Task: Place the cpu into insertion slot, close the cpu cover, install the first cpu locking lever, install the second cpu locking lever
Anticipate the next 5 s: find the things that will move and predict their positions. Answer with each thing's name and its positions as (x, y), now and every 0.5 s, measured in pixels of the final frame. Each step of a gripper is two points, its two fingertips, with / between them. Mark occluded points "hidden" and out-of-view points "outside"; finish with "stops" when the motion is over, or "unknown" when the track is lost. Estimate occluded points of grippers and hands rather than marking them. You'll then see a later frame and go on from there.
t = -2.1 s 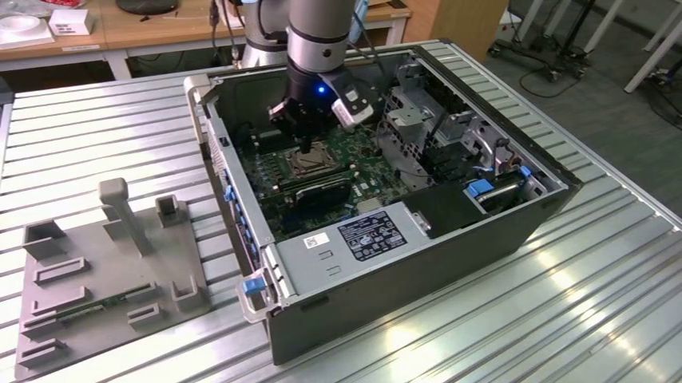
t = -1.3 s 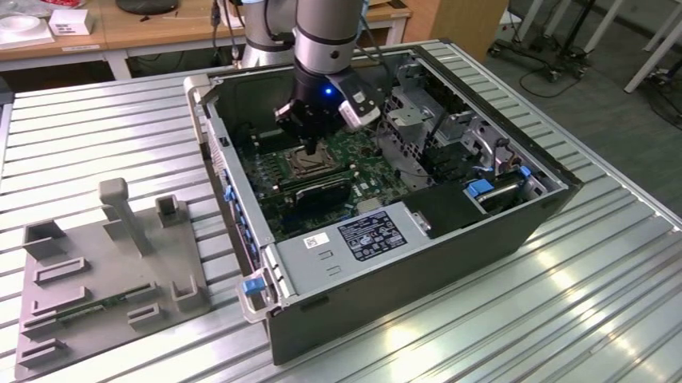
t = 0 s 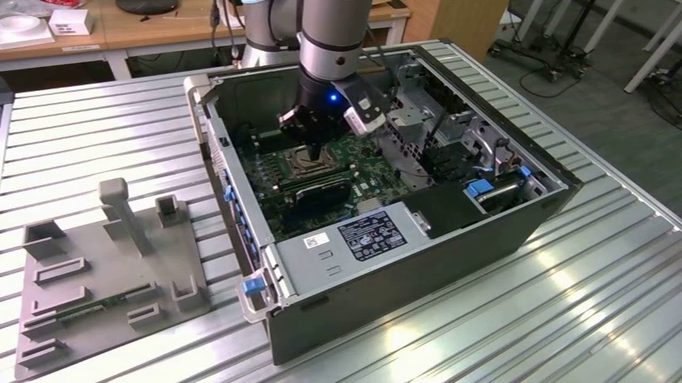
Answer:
gripper: (315, 158)/(314, 158) (314, 161)/(313, 161) (312, 165)/(311, 165) (310, 169)/(309, 169) (306, 174)/(306, 174) (302, 178)/(302, 178) stops

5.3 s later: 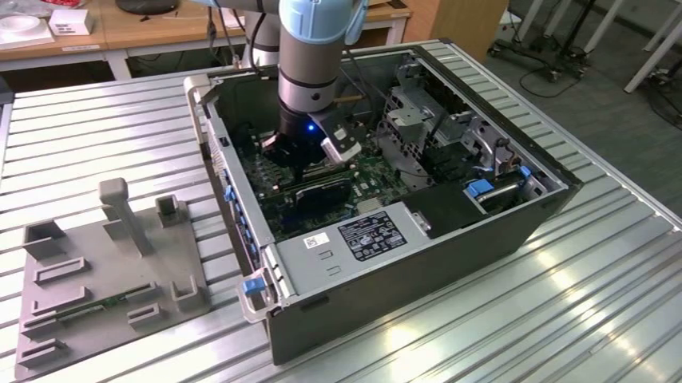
gripper: (298, 177)/(298, 177) (298, 177)/(298, 177) (296, 173)/(296, 173) (296, 172)/(296, 173) (296, 172)/(296, 173) (296, 172)/(296, 172) (296, 170)/(296, 170) (296, 165)/(296, 165) (296, 159)/(296, 159) (296, 155)/(296, 155) (297, 154)/(297, 154)

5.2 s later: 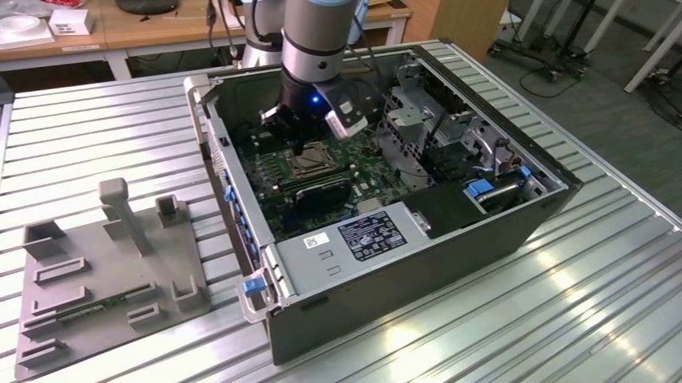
gripper: (298, 153)/(298, 153) (301, 151)/(301, 151) (305, 149)/(304, 149) (309, 149)/(309, 149) (312, 152)/(312, 152) (314, 155)/(314, 155) (314, 159)/(314, 159) (313, 163)/(313, 163) (310, 167)/(310, 167) (307, 171)/(307, 171) (302, 175)/(302, 175)

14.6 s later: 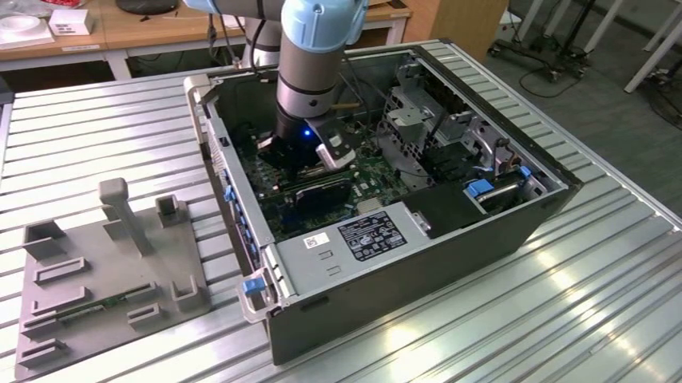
gripper: (293, 180)/(293, 180) (293, 181)/(293, 181) (293, 180)/(293, 180) (294, 178)/(293, 178) (294, 176)/(293, 176) (294, 174)/(293, 174) (294, 174)/(294, 174) (299, 172)/(299, 172) (305, 170)/(305, 170) (313, 167)/(313, 167) (314, 166)/(314, 166)

